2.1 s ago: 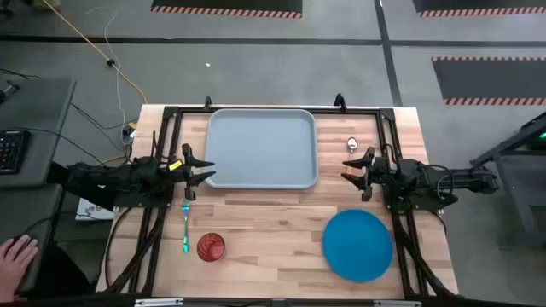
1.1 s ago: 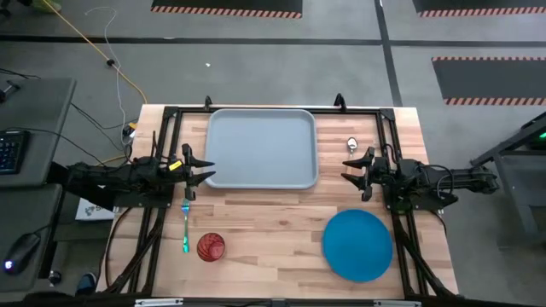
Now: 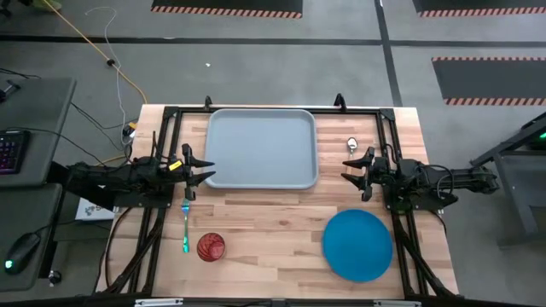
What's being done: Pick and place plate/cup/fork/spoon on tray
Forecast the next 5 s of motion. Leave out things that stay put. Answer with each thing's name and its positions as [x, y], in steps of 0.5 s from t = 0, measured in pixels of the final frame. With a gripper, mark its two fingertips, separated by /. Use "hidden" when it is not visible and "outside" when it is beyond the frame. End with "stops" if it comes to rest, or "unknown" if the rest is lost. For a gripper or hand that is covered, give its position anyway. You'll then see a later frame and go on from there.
robot's left gripper: [215, 165]/[216, 172] [215, 165]/[216, 172] [215, 165]/[216, 172] [215, 165]/[216, 172] [215, 165]/[216, 172] [215, 166]/[216, 173] [215, 181]/[213, 187] [215, 180]/[213, 186] [213, 176]/[210, 184] [221, 198]/[212, 214] [225, 225]/[217, 241]

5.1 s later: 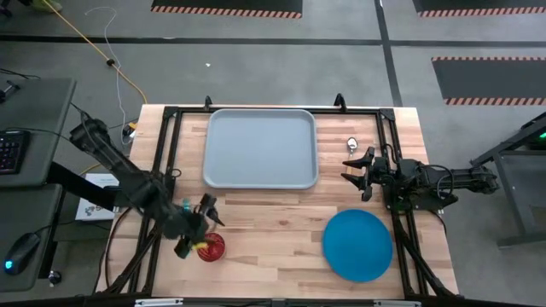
red translucent cup: [211, 247] [211, 247] [212, 242] [219, 213] [227, 124] stops
robot's left gripper: [224, 226]/[216, 242] [225, 231]/[216, 246] [220, 229]/[212, 243] [224, 200]/[224, 200] [222, 117]/[222, 117] [212, 115]/[212, 115] [213, 120]/[213, 120] [212, 119]/[215, 121] [210, 91]/[218, 95] [246, 106]/[248, 114] [248, 134]/[247, 146]

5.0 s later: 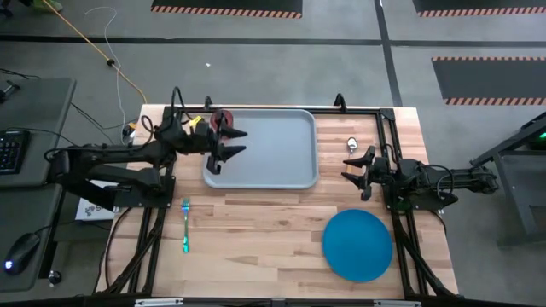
blue plate: [357, 245] [357, 245] [357, 245] [357, 245] [357, 245] [348, 244] [335, 244] [309, 198] [285, 151] [268, 150] [263, 149]
robot's left gripper: [248, 134]/[247, 146] [249, 140]/[247, 152] [249, 135]/[248, 147] [249, 137]/[248, 148] [249, 137]/[248, 148] [250, 137]/[249, 149] [250, 138]/[249, 149] [248, 135]/[247, 147] [246, 138]/[244, 150] [246, 146]/[243, 158] [246, 148]/[243, 160]
robot's right gripper: [341, 172]/[343, 162] [372, 136]/[372, 130] [332, 158]/[336, 151] [354, 202]/[359, 196] [355, 210]/[360, 204] [358, 214]/[361, 210] [351, 216]/[351, 216] [322, 180]/[322, 180] [313, 142]/[313, 142] [290, 139]/[290, 139] [288, 134]/[288, 134]

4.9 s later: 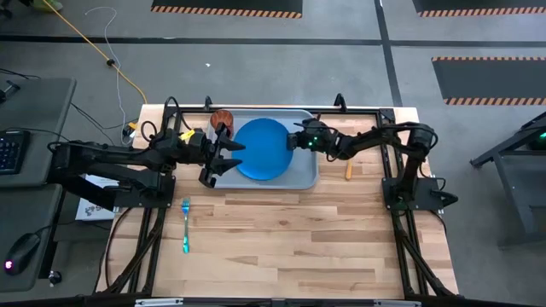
spoon with wooden handle: [350, 159] [350, 159] [350, 159] [350, 159] [350, 159] [350, 159] [350, 159] [347, 153] [331, 149] [310, 150] [305, 157]
robot's left gripper: [246, 148]/[243, 160] [246, 148]/[243, 160] [246, 148]/[243, 160] [246, 148]/[243, 160] [246, 147]/[242, 160] [246, 148]/[243, 160] [246, 148]/[243, 160] [246, 148]/[243, 160] [247, 148]/[243, 161] [264, 153]/[263, 165] [281, 156]/[280, 168]
robot's right gripper: [288, 135]/[288, 135] [287, 133]/[292, 132] [320, 136]/[327, 133] [352, 144]/[361, 142] [344, 150]/[352, 150] [348, 148]/[356, 148] [347, 149]/[355, 150] [349, 147]/[350, 147] [320, 142]/[320, 142] [304, 148]/[304, 148] [292, 166]/[292, 166]

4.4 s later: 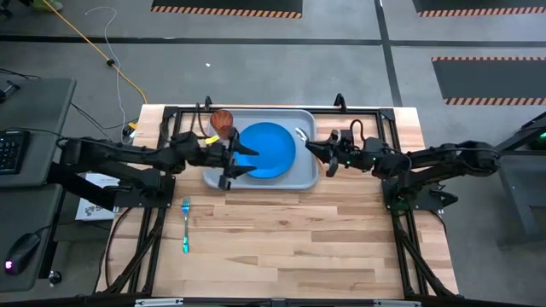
spoon with wooden handle: [311, 148] [306, 156] [300, 163] [296, 170] [296, 177] [296, 182] [296, 182] [296, 181] [285, 176] [272, 169] [279, 169]
robot's left gripper: [259, 154]/[258, 167] [280, 156]/[279, 168] [279, 156]/[280, 166] [275, 154]/[277, 164] [280, 170]/[279, 179] [284, 170]/[283, 179] [287, 168]/[286, 175] [286, 172]/[286, 173] [270, 165]/[270, 165] [250, 160]/[250, 160] [259, 160]/[259, 160]
robot's right gripper: [306, 145]/[306, 145] [292, 164]/[292, 164] [291, 169]/[291, 169] [292, 168]/[292, 168] [293, 177]/[292, 177] [293, 182]/[293, 182] [293, 183]/[293, 183] [293, 181]/[293, 179] [293, 174]/[293, 169] [293, 172]/[294, 166] [287, 176]/[290, 169]

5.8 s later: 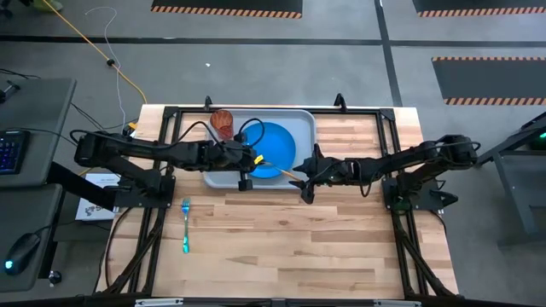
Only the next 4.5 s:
robot's left gripper: [264, 162]/[264, 162] [264, 161]/[264, 161] [260, 156]/[261, 161] [246, 146]/[248, 152] [251, 142]/[253, 149] stops
robot's right gripper: [290, 182]/[294, 170] [291, 177]/[292, 175] [295, 175]/[295, 174] [317, 160]/[317, 160] [323, 154]/[323, 154] [318, 157]/[318, 157] [313, 159]/[314, 159] [307, 158]/[307, 158] [318, 159]/[318, 159] [316, 171]/[317, 170]

